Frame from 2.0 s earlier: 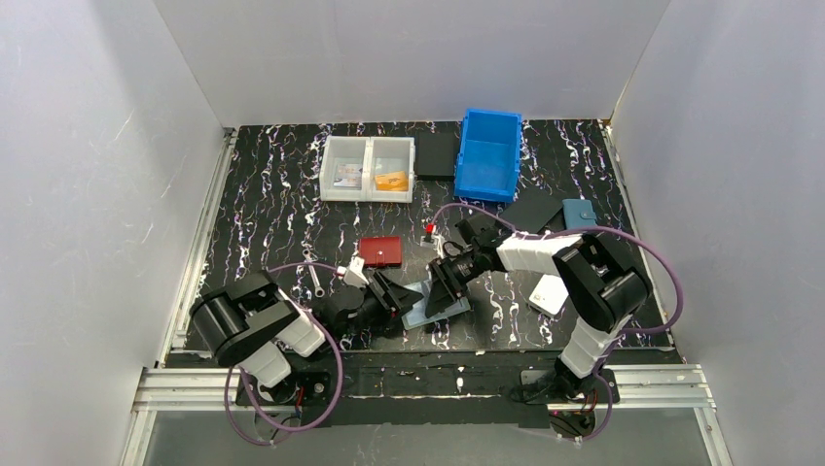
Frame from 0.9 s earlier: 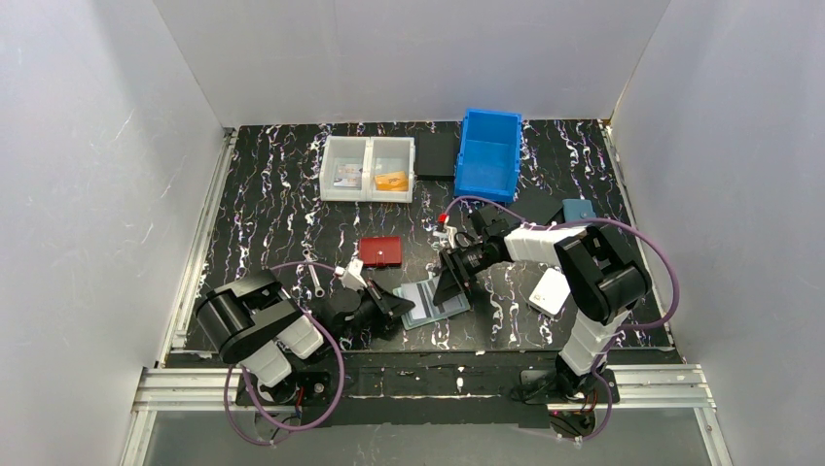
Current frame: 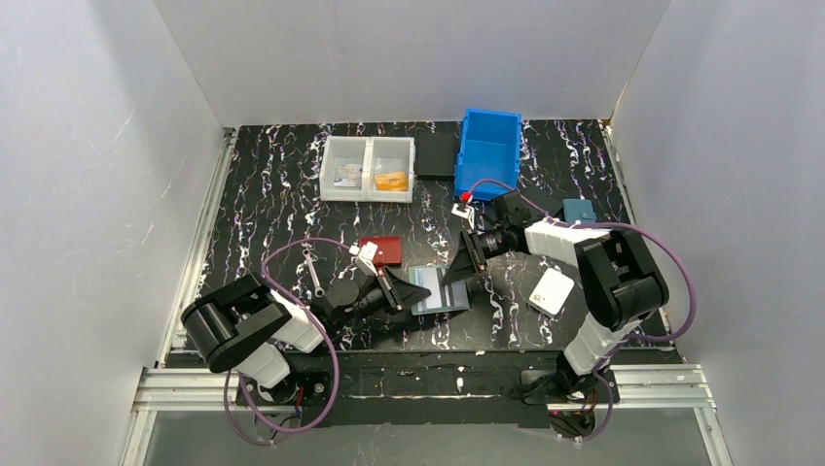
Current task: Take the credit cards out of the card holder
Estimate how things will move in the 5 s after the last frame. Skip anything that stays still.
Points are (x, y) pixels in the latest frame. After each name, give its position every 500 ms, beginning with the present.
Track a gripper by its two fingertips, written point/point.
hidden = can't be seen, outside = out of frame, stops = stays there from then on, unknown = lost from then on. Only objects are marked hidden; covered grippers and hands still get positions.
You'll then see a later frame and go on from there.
light green card holder: (437, 291) (438, 290) (431, 295) (424, 304) stops
silver card with black stripe: (434, 290) (437, 288) (440, 291) (443, 292) (444, 288) (441, 291) (434, 289) (427, 288) (435, 284) (448, 276) (453, 272)
white card with black stripe: (452, 290) (454, 287) (447, 292) (438, 296) stops
robot's left gripper: (430, 291)/(431, 290) (424, 291)/(426, 291) (413, 295)/(414, 295) (402, 294)/(405, 291) (376, 294)/(393, 291) (405, 300)/(425, 301) (447, 296)/(448, 296) (430, 289)/(431, 288) (438, 284)/(438, 283) (452, 278)/(452, 277) (456, 274)/(456, 269)
robot's right gripper: (441, 281)/(442, 280) (443, 278)/(443, 278) (450, 282)/(450, 282) (455, 283)/(455, 283) (454, 278)/(454, 278) (453, 281)/(453, 281) (454, 280)/(454, 280) (457, 281)/(459, 269) (465, 314)/(458, 278) (459, 292)/(458, 267) (459, 274)/(459, 274)

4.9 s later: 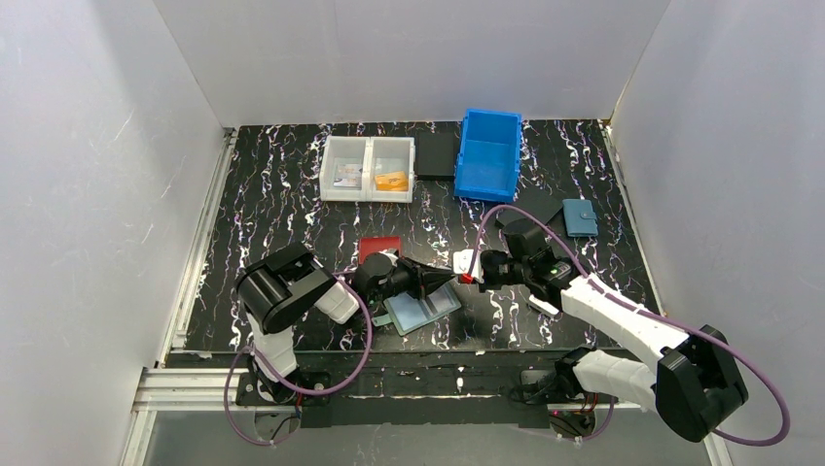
silver card with black stripe: (452, 273) (456, 271) (453, 282) (449, 294) (449, 299) (449, 303) (437, 302) (444, 267) (446, 258) (448, 263) (450, 271)
robot's left gripper: (455, 274)/(455, 272) (453, 276)/(451, 260) (420, 270)/(425, 264) (379, 270)/(401, 292) (424, 293)/(439, 316) (448, 303)/(449, 304) (429, 296)/(430, 296) (446, 264)/(447, 264) (442, 260)/(445, 262) (392, 243)/(416, 262) (407, 264)/(423, 304)
robot's right gripper: (459, 276)/(459, 276) (465, 272)/(465, 272) (461, 274)/(461, 274) (457, 287)/(457, 287) (453, 292)/(453, 292) (454, 294)/(453, 292) (461, 289)/(457, 267) (453, 289)/(449, 279) (450, 282)/(450, 282) (457, 278)/(457, 278) (465, 289)/(465, 289)

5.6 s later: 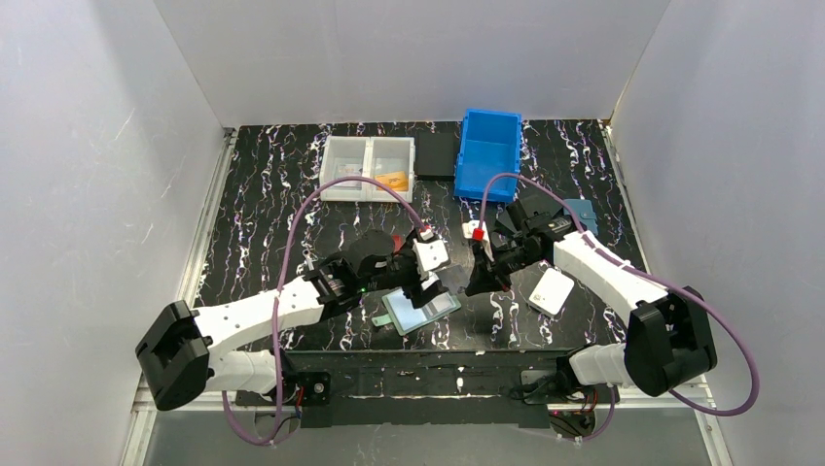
silver card with black stripe: (452, 279) (453, 279) (443, 267) (375, 215) (346, 173) stops
robot's left gripper: (438, 256)/(449, 289) (450, 264)/(455, 280) (448, 268)/(449, 269) (354, 209)/(355, 209) (336, 160)/(338, 159) (345, 157)/(346, 157) (347, 166)/(354, 163) (316, 167)/(343, 159) (328, 207)/(354, 194) (380, 274)/(403, 265) (405, 301)/(421, 293)
robot's right gripper: (465, 292)/(465, 292) (465, 293)/(465, 293) (466, 304)/(463, 281) (470, 283)/(473, 255) (469, 282)/(473, 254) (469, 282)/(473, 254) (469, 281)/(473, 254) (469, 282)/(473, 254) (470, 283)/(474, 255) (463, 281)/(468, 266) (449, 283)/(455, 277)

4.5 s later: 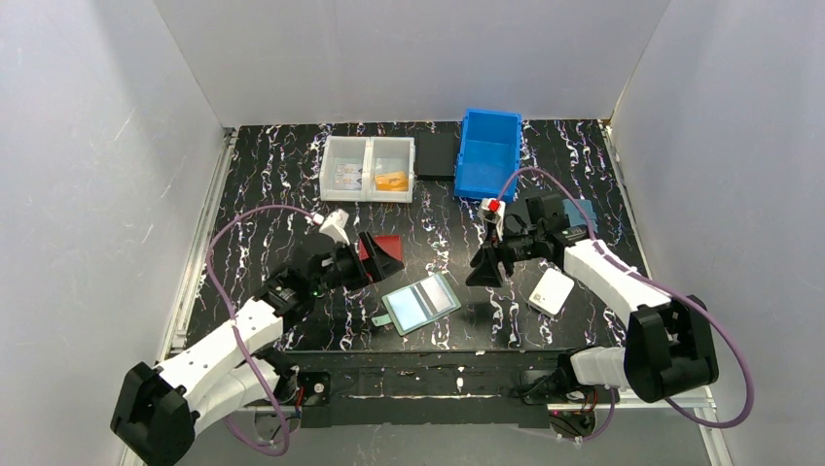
robot's left gripper: (379, 272)/(402, 264) (404, 300)/(421, 291) (410, 302)/(424, 294) (402, 293)/(414, 286) (379, 271)/(394, 264) (407, 299)/(417, 297) (330, 267)/(363, 262) (320, 263)/(358, 260) (372, 275)/(395, 267) (410, 300)/(423, 293) (415, 300)/(424, 294)
robot's right gripper: (464, 282)/(469, 265) (450, 284)/(456, 277) (442, 283)/(448, 280) (442, 286)/(448, 284) (442, 285)/(448, 283) (442, 285)/(447, 283) (443, 281)/(448, 277) (449, 284)/(451, 277) (449, 284)/(452, 278) (442, 282)/(445, 280) (442, 285)/(445, 284)

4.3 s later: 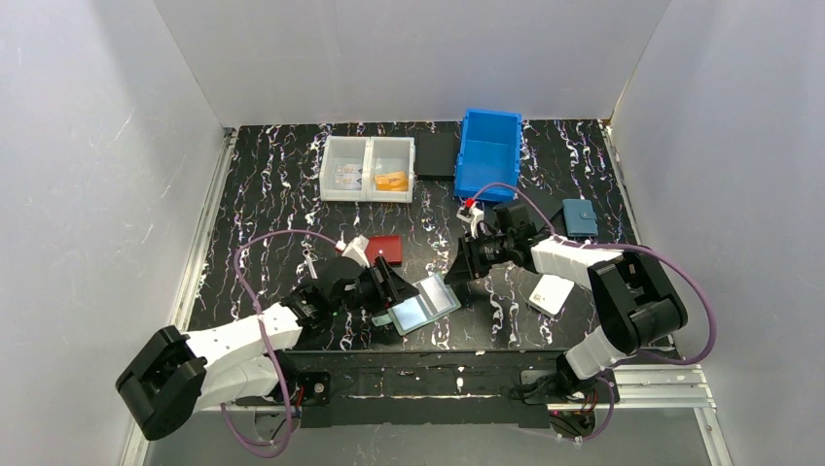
robot's left gripper: (403, 297)/(417, 290) (413, 300)/(423, 294) (417, 302)/(425, 296) stops
robot's right gripper: (444, 280)/(447, 278) (442, 284)/(445, 284) (442, 287)/(444, 287) (440, 292)/(442, 292) stops

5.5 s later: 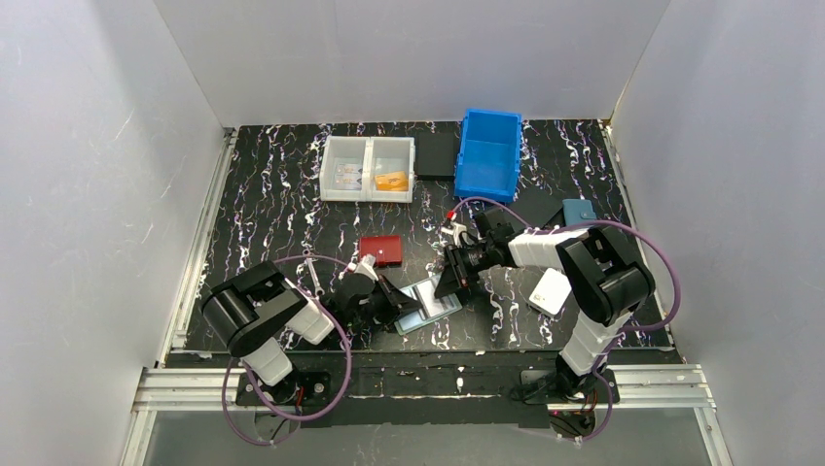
white card with black stripe: (428, 299) (415, 299) (411, 290) (424, 287) (434, 286) (442, 267) (457, 259) (470, 256) (468, 261) (463, 266) (441, 280)
robot's left gripper: (420, 305)/(421, 304) (409, 309)/(410, 308) (402, 292)/(403, 292) (418, 289)/(418, 289) (426, 288)/(427, 289) (399, 284)/(410, 273) (422, 262)/(417, 233) (440, 275)/(442, 251) (456, 276)/(458, 265) (469, 264)/(469, 263) (437, 280)/(437, 280)
robot's right gripper: (435, 295)/(438, 295) (433, 295)/(438, 294) (439, 298)/(441, 280) (438, 292)/(436, 276) (437, 285)/(436, 284) (447, 266)/(447, 266) (473, 238)/(473, 238) (473, 256)/(473, 256) (471, 262)/(471, 262) (469, 266)/(469, 266) (470, 293)/(462, 252)

